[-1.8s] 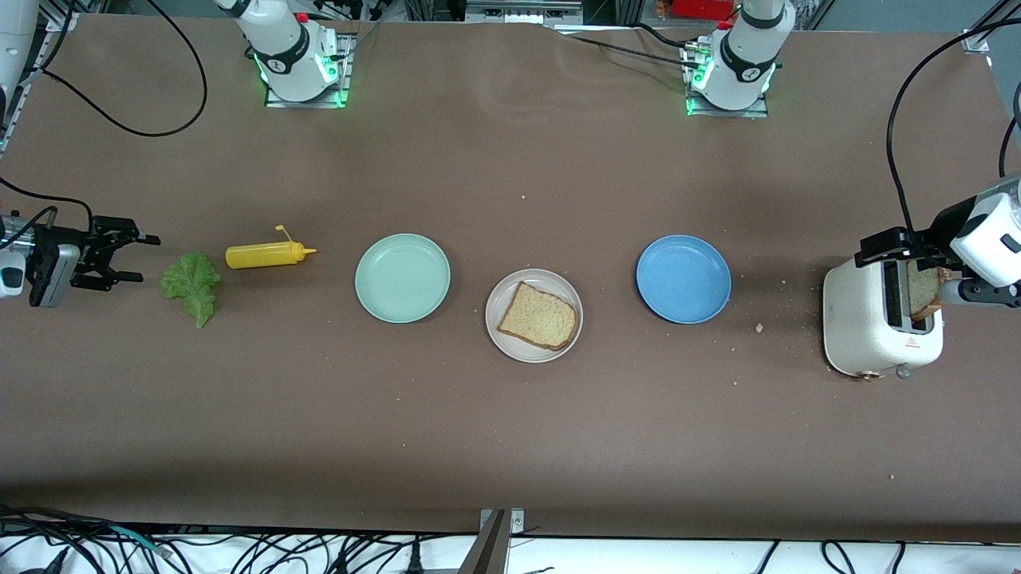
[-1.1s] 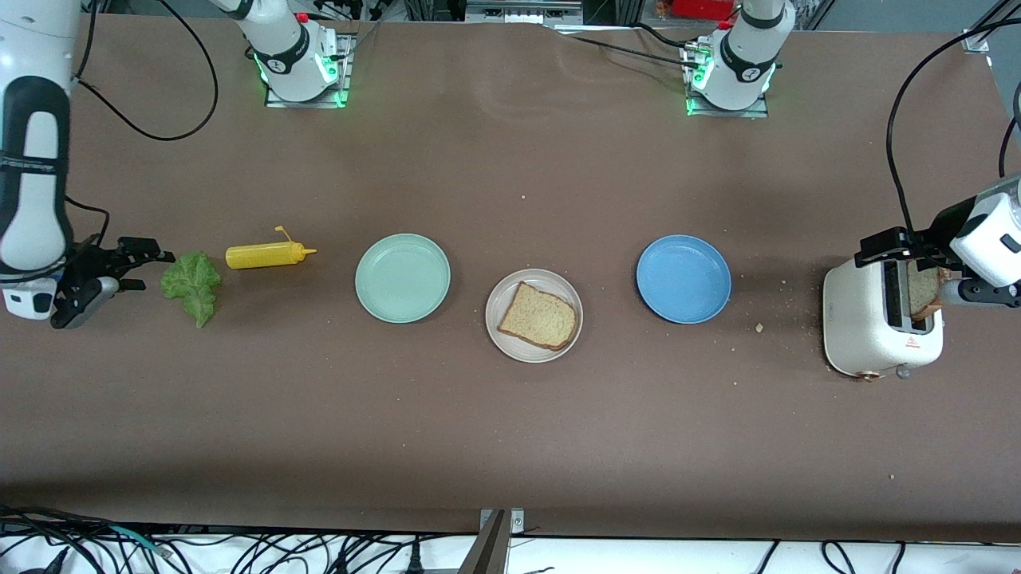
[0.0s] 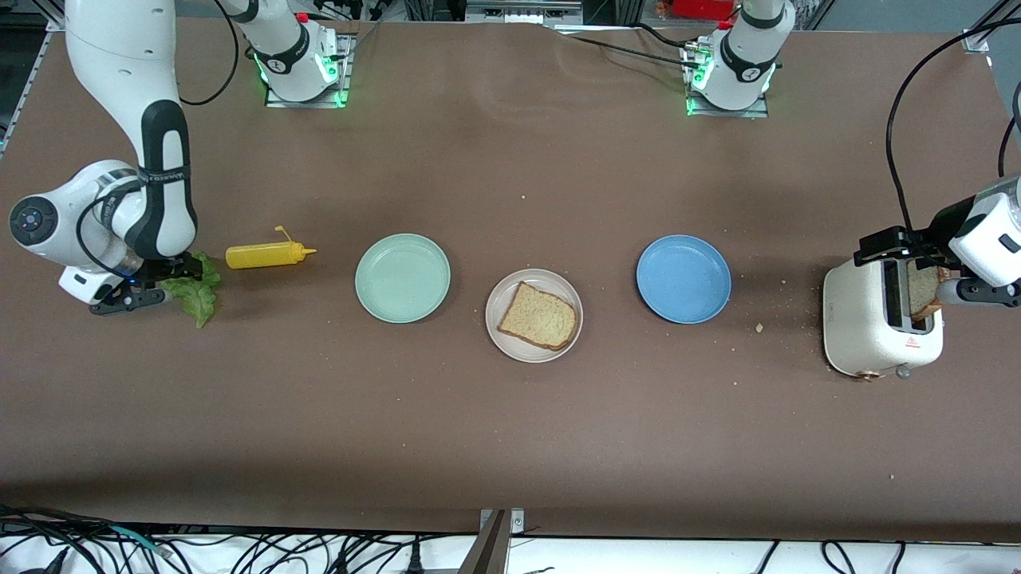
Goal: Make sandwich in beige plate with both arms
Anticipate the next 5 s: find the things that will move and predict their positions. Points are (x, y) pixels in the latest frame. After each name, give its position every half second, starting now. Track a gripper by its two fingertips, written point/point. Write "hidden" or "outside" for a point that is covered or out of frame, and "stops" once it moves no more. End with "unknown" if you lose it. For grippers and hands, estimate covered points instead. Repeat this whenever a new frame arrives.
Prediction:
green lettuce leaf: (191, 287) (193, 291) (188, 297) (185, 294) (251, 291) (354, 293) (450, 305) (498, 326) (506, 332) (513, 337) (515, 338)
robot's right gripper: (156, 284)/(198, 276) (176, 284)/(207, 278) (190, 286)/(195, 286) (186, 279)/(190, 279) (240, 273)/(243, 274) (368, 275)/(371, 277) (469, 290)/(471, 293) (519, 322)/(519, 325) (521, 324)/(522, 337) (497, 297)/(510, 337) (362, 264)/(401, 296)

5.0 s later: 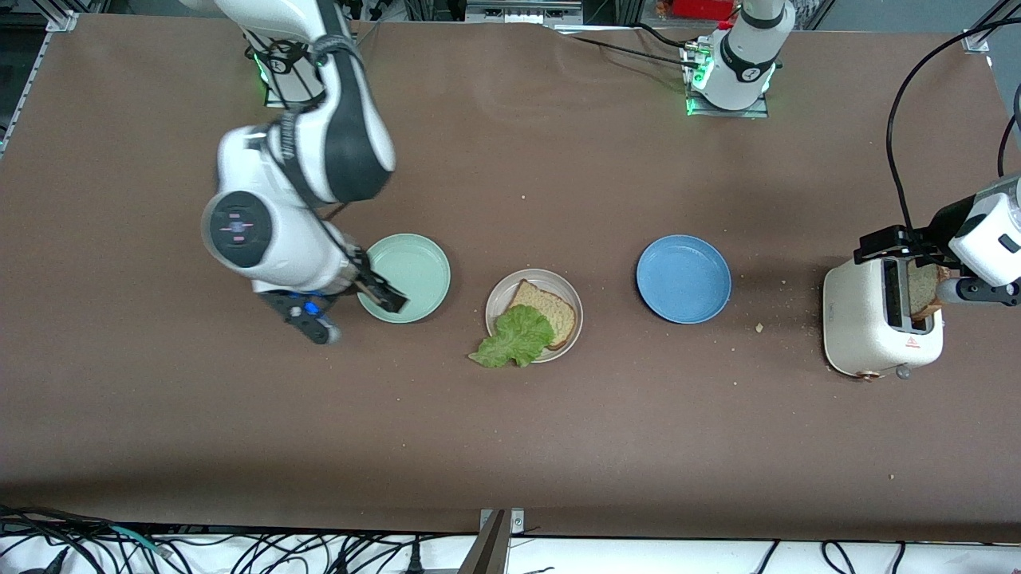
bread slice with brown crust: (925, 287) (925, 287) (925, 287) (925, 287) (925, 287) (925, 287) (925, 287) (925, 287) (948, 280) (937, 260) (811, 254)
robot's left gripper: (857, 257)/(914, 260) (879, 257)/(936, 258) (926, 250)/(980, 253) (932, 250)/(988, 252) (943, 249)/(1001, 250) (932, 266)/(984, 266) (919, 271)/(964, 271) (927, 272)/(937, 272) (960, 269)/(965, 269) (988, 225)/(994, 226) (823, 239)/(827, 241)
robot's right gripper: (362, 264)/(401, 296) (227, 264)/(281, 280) (211, 248)/(269, 262) (197, 266)/(253, 278) (173, 266)/(234, 269) (125, 262)/(186, 265) (121, 256)/(180, 261) stops

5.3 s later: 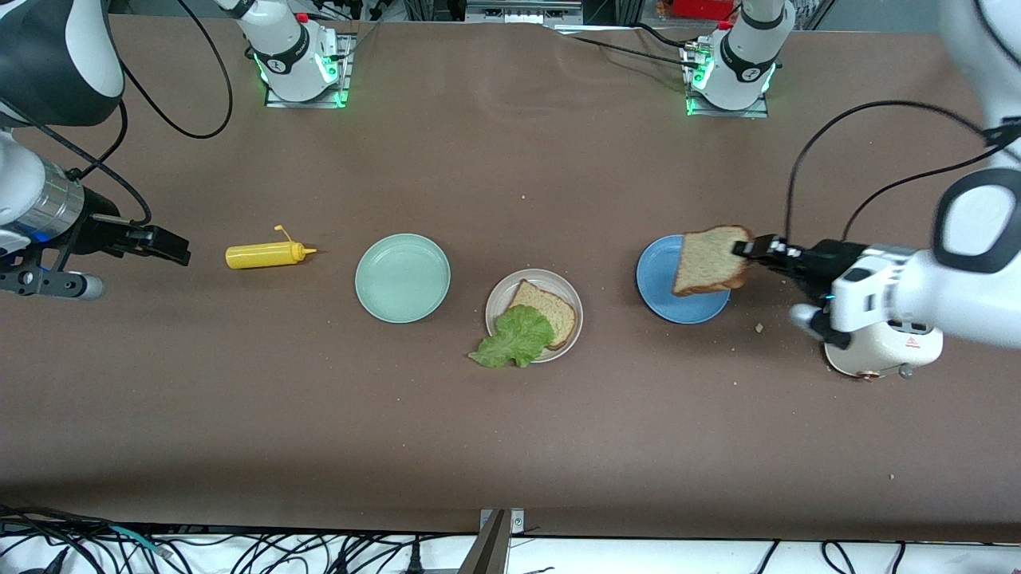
bread slice with brown crust: (712, 260) (605, 266) (553, 289) (523, 302) (518, 311) (522, 316) stops
robot's left gripper: (738, 246)/(741, 248) (622, 257)/(625, 258) (549, 288)/(551, 288) (538, 291)/(540, 292) (536, 305)/(549, 310) (584, 321)/(606, 331) (665, 332)/(699, 349) (752, 315)/(795, 329) (818, 287)/(871, 297) (845, 228)/(908, 235) (857, 178)/(927, 182)

